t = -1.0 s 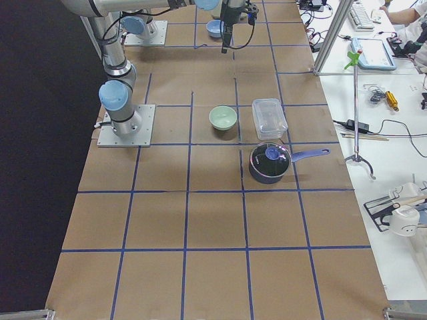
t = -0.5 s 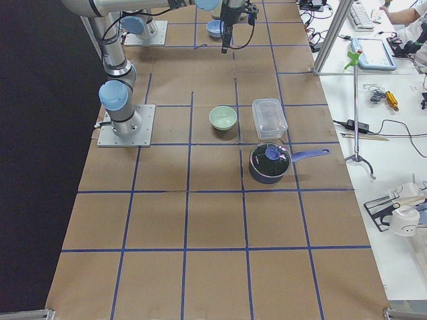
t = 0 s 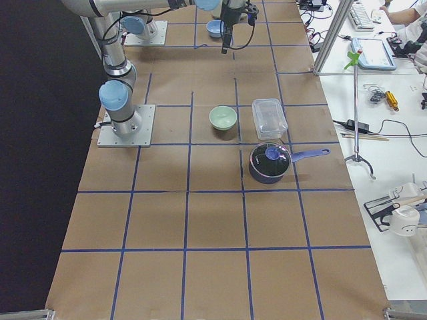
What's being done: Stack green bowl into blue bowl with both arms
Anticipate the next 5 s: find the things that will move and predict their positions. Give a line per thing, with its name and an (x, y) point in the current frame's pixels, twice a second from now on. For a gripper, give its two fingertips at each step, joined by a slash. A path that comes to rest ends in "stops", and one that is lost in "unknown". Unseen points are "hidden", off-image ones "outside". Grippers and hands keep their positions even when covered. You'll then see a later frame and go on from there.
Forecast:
green bowl: (223, 118) (223, 118) (223, 118) (223, 118) (223, 118) (223, 118) (224, 117) (225, 115) (227, 113) (230, 98) (233, 82)
blue bowl: (216, 29) (216, 29) (216, 29) (216, 29) (217, 28) (219, 28) (224, 35) (230, 44) (236, 52) hidden hidden
right gripper: (223, 54)/(225, 51) (224, 63)/(225, 59) (221, 85)/(223, 81) (219, 108)/(221, 103) (219, 124)/(221, 118) (222, 134)/(223, 127) (224, 133)/(225, 127) (226, 128)/(227, 124) (229, 124)/(229, 121) (232, 109)/(233, 106) (235, 93)/(236, 91)
left gripper: outside outside outside (218, 33)/(218, 30) (218, 33)/(219, 31) (219, 34)/(219, 32) (223, 40)/(224, 37) (229, 46)/(229, 43) (234, 52)/(235, 50) (234, 57)/(235, 54) (234, 61)/(235, 58)

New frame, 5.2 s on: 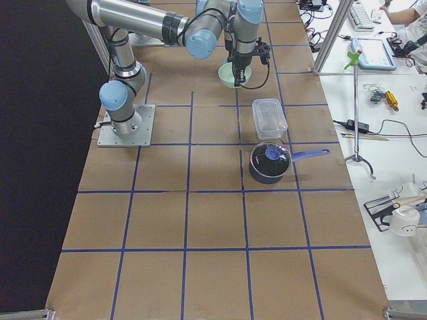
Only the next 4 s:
green bowl: (234, 75) (234, 64) (233, 54) (233, 47) (234, 53) (235, 59) (236, 65) stops
right gripper: (237, 86)/(238, 83) (235, 75)/(236, 72) (233, 64)/(234, 61) (232, 56)/(233, 53) (233, 61)/(234, 58) (234, 66)/(234, 63) (234, 70)/(235, 67) (232, 62)/(233, 59) (231, 54)/(232, 51)

